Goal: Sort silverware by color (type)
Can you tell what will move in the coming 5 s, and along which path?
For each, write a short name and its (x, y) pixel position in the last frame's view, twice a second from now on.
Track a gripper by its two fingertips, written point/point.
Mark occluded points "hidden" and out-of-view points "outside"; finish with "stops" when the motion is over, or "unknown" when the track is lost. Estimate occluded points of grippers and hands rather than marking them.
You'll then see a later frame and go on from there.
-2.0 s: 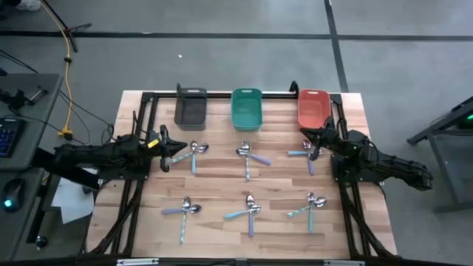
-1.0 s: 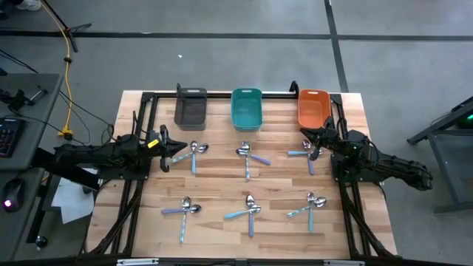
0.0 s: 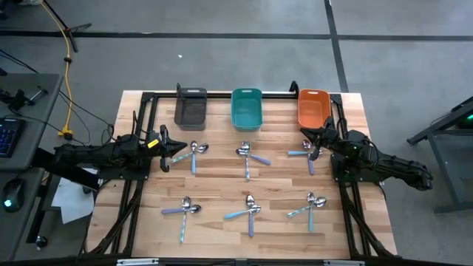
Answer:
purple-handled spoon: (253, 157) (253, 157) (253, 157) (253, 157) (253, 157) (253, 156) (253, 156) (252, 153) (246, 126) (245, 103) (247, 113)
robot's right gripper: (301, 129)/(301, 129) (307, 123)/(307, 123) (287, 133)/(287, 133) (264, 145)/(265, 141) (255, 162)/(258, 156) (251, 158)/(253, 153) (252, 156)/(253, 154) (251, 153)/(251, 152) (241, 130)/(242, 129) (245, 104)/(246, 103) (245, 112)/(246, 112)

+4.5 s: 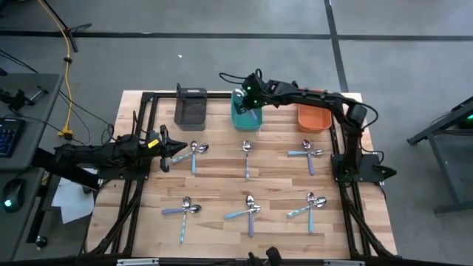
purple-handled spoon: (245, 103) (247, 113) stops
robot's left gripper: (187, 145)/(187, 145) (187, 145)/(187, 145) (187, 145)/(187, 145) (187, 145)/(187, 145) (187, 145)/(187, 145) (187, 145)/(187, 145) (187, 145)/(187, 145) (186, 140)/(186, 140) (192, 148)/(192, 148) (189, 151)/(190, 154) (186, 151)/(189, 156)
robot's right gripper: (245, 104)/(246, 103) (245, 112)/(246, 112) (244, 114)/(247, 112) (238, 107)/(238, 107) (213, 113)/(213, 113) (203, 127)/(203, 127) (201, 141)/(201, 141) (223, 135)/(223, 135) (255, 126)/(255, 126) (261, 128)/(261, 128) (259, 137)/(259, 137)

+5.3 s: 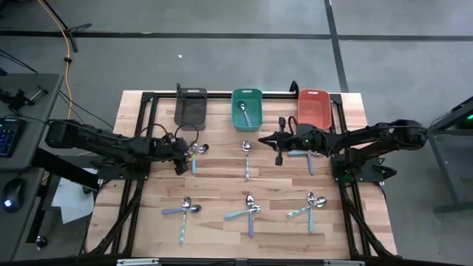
spoon with teal patterned handle: (191, 153) (191, 153) (192, 150) (193, 135) (194, 120) (194, 109) stops
robot's left gripper: (185, 151)/(188, 156) (187, 154)/(188, 157) (188, 155)/(188, 156) (192, 123)/(193, 124) (191, 106)/(191, 106) (193, 110)/(193, 110) (191, 109)/(193, 111) (195, 102)/(196, 103) (205, 122)/(205, 122) (208, 144)/(208, 144) (209, 153)/(209, 153)

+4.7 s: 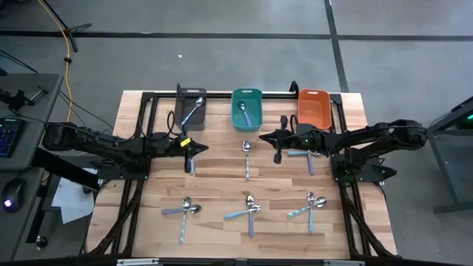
light blue-handled spoon: (305, 153) hidden hidden hidden (305, 153) (305, 153) (306, 153) (306, 152) (303, 150) (298, 147) (296, 139)
robot's left gripper: (209, 148)/(209, 148) (209, 156)/(209, 156) (212, 162)/(212, 162) (212, 164)/(212, 164) (212, 164)/(212, 164) (213, 154)/(213, 154) (211, 139)/(211, 139) stops
robot's right gripper: (259, 137)/(259, 137) (259, 140)/(259, 140) (267, 153)/(267, 153) (287, 147)/(288, 145) (289, 148)/(291, 141) (291, 151)/(292, 145) (291, 152)/(292, 146) (292, 156)/(293, 150) (293, 154)/(293, 152) (287, 148)/(287, 147) (280, 136)/(281, 135)

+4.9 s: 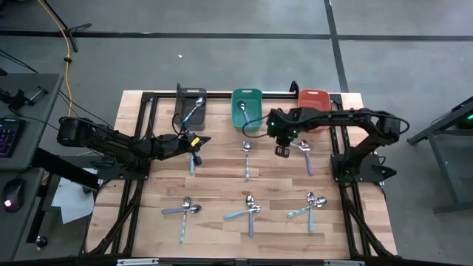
light blue-handled spoon: (293, 144) (308, 119) (313, 110) (311, 113) (308, 114) (307, 115) (307, 115) hidden (304, 115) stops
robot's left gripper: (211, 138)/(211, 138) (210, 139)/(210, 139) (210, 139)/(210, 139) (210, 139)/(210, 139) (210, 139)/(210, 139) (210, 140)/(210, 140) (210, 140)/(210, 140) (212, 150)/(212, 150) (207, 170)/(207, 170) (188, 184)/(188, 187) (178, 196)/(179, 201)
robot's right gripper: (279, 142)/(279, 141) (296, 105)/(297, 104) (305, 98)/(306, 98) (303, 104)/(304, 103) (299, 106)/(301, 106) (296, 104)/(300, 101) (291, 104)/(291, 104) (278, 116)/(278, 116) (270, 130)/(270, 130) stops

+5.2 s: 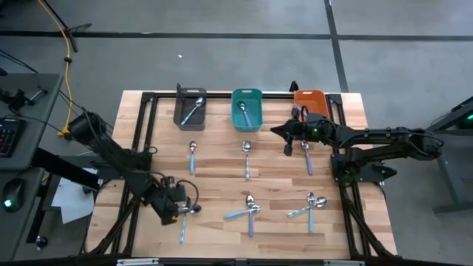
purple-handled spoon: (182, 210) (183, 209) (185, 208) (186, 207) (187, 208) (187, 208) (187, 208) (187, 206) (188, 204) (200, 194) (220, 159)
spoon with teal patterned handle: (184, 219) (184, 220) (183, 221) (183, 222) (183, 222) (183, 222) (183, 222) (182, 219) (182, 216) (183, 208) (183, 208)
robot's left gripper: (178, 202)/(178, 207) (179, 208)/(179, 213) (176, 212)/(176, 213) (187, 201)/(187, 201) (188, 194)/(188, 196) (192, 195)/(192, 200) (190, 196)/(192, 202) (189, 200)/(191, 206) (191, 200)/(192, 202) (201, 192)/(201, 192) (224, 155)/(224, 155)

